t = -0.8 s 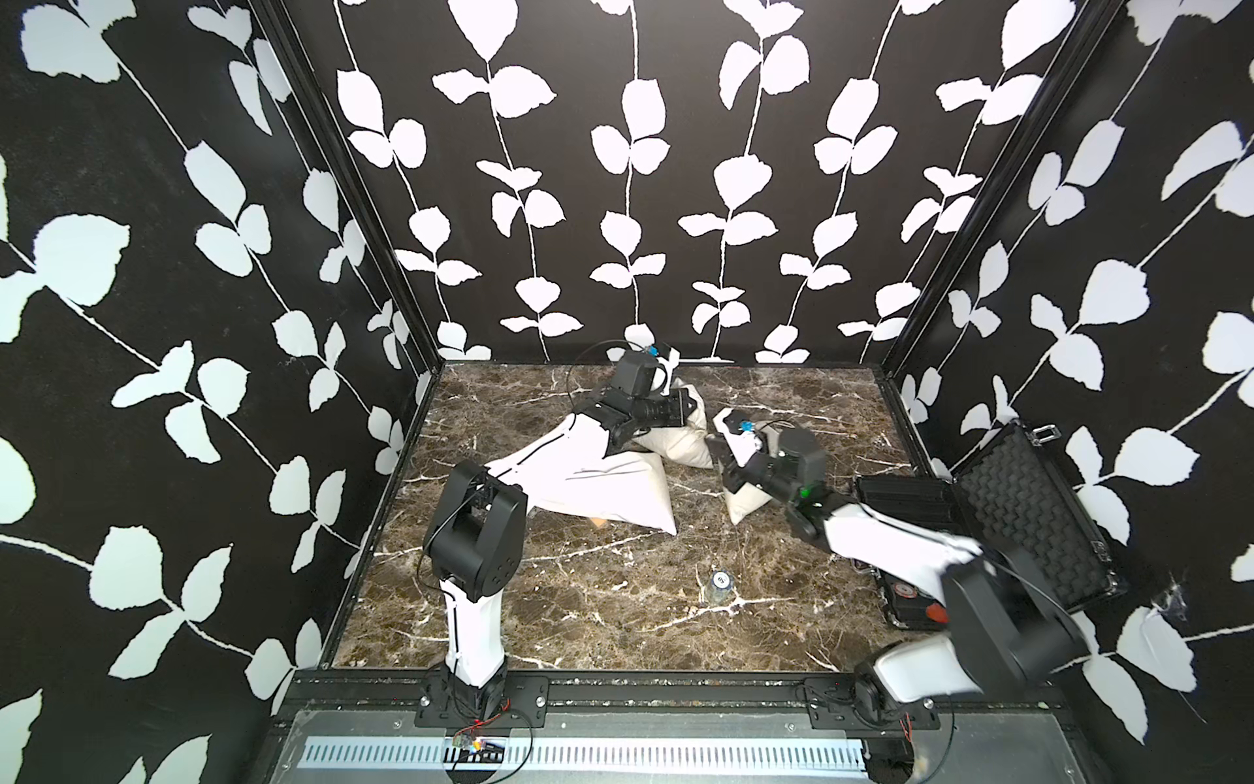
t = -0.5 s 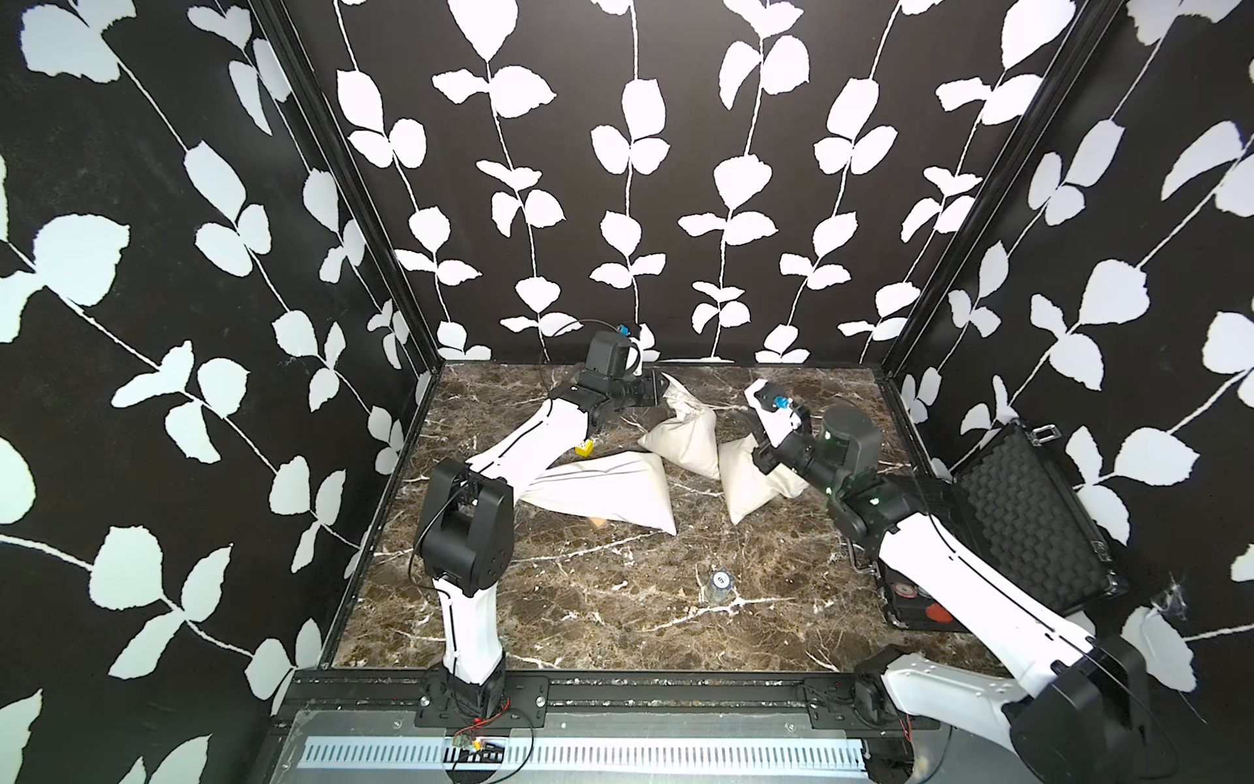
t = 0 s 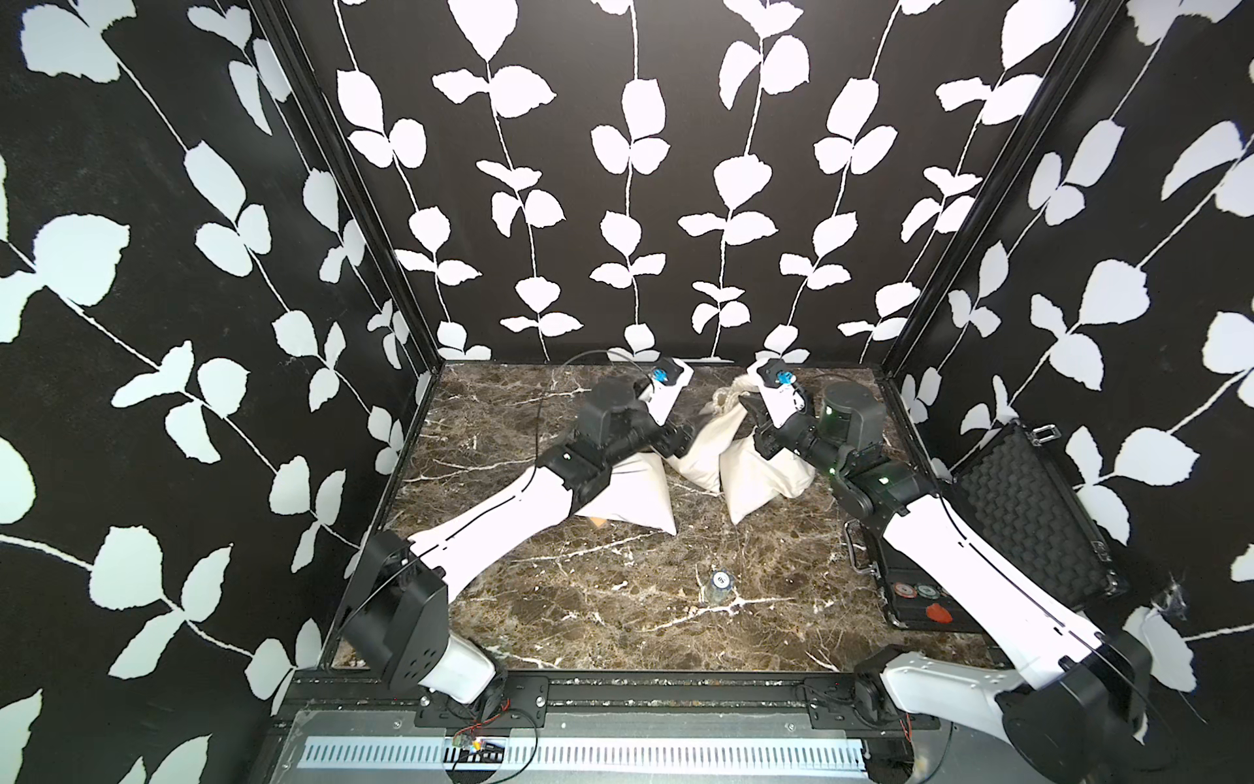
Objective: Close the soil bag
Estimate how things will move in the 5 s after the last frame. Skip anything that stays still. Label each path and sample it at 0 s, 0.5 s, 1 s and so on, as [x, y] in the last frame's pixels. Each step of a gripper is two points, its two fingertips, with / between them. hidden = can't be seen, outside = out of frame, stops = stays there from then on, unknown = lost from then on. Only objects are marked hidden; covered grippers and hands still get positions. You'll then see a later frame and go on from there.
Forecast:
robot's left gripper: [675, 387]/[707, 414] [717, 395]/[737, 423] [733, 398]/[735, 400] [712, 397]/[721, 401] [711, 411]/[720, 414] [659, 402]/[696, 422] [714, 352]/[745, 383] [735, 354]/[736, 355] [735, 350]/[736, 350] [728, 348]/[729, 348] [685, 334]/[686, 335]
robot's right gripper: [741, 396]/[741, 396] [746, 400]/[746, 400] [746, 407]/[746, 407] [803, 399]/[803, 399] [821, 419]/[821, 419] [761, 359]/[761, 359] [746, 351]/[746, 351] [749, 380]/[763, 368] [704, 424]/[728, 401] [697, 380]/[701, 377] [696, 374]/[699, 372]

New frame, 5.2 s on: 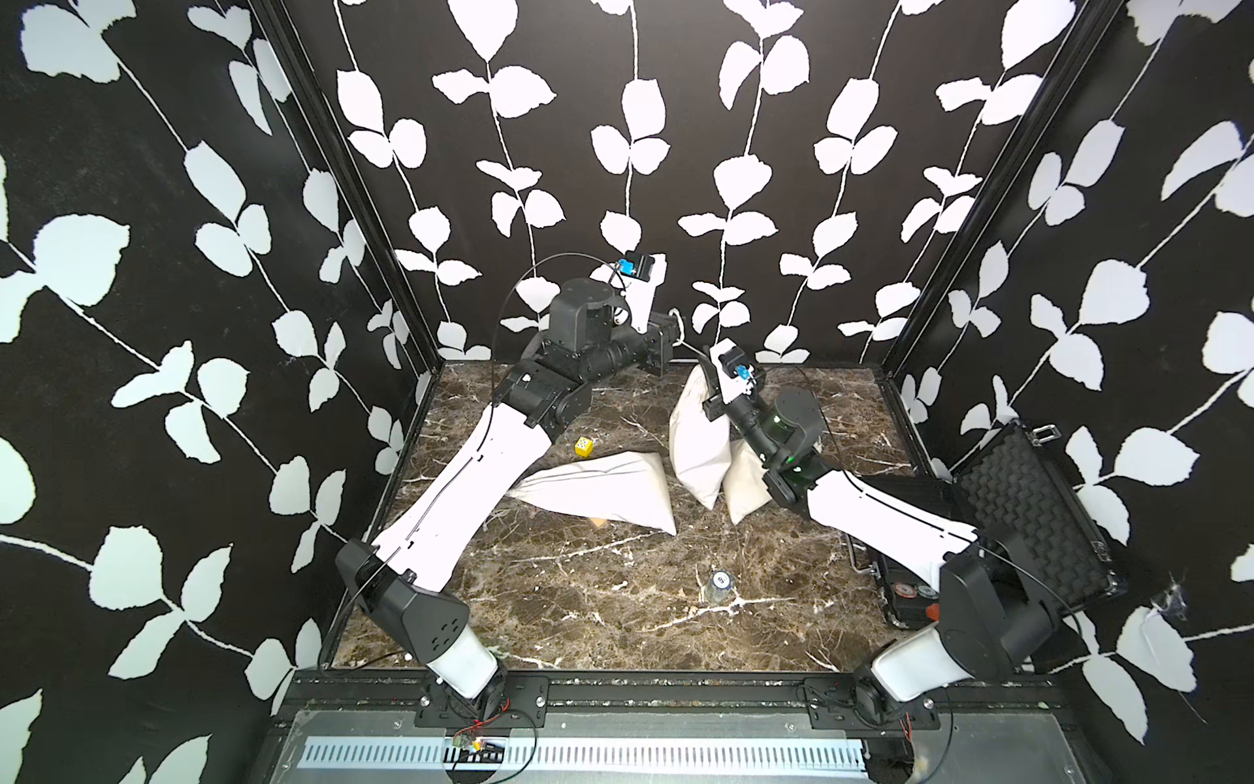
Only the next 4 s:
small cream drawstring soil bag: [699, 439] [688, 443] [688, 448] [662, 431] [635, 429] stops
robot's left gripper: [680, 319]/[681, 319] [641, 325]/[642, 325] [622, 359]/[622, 359] [551, 355]/[551, 355] [515, 464]/[516, 463] [437, 502]/[484, 472] [457, 477]/[509, 474] [490, 465]/[538, 473] [486, 463]/[532, 466]
robot's right gripper: [700, 357]/[704, 354] [687, 367]/[692, 363] [678, 384]/[681, 380] [711, 404]/[716, 399] [760, 431]/[778, 419] [837, 475]/[889, 474] [826, 489]/[874, 492] [816, 470]/[863, 468] [815, 470]/[862, 469]

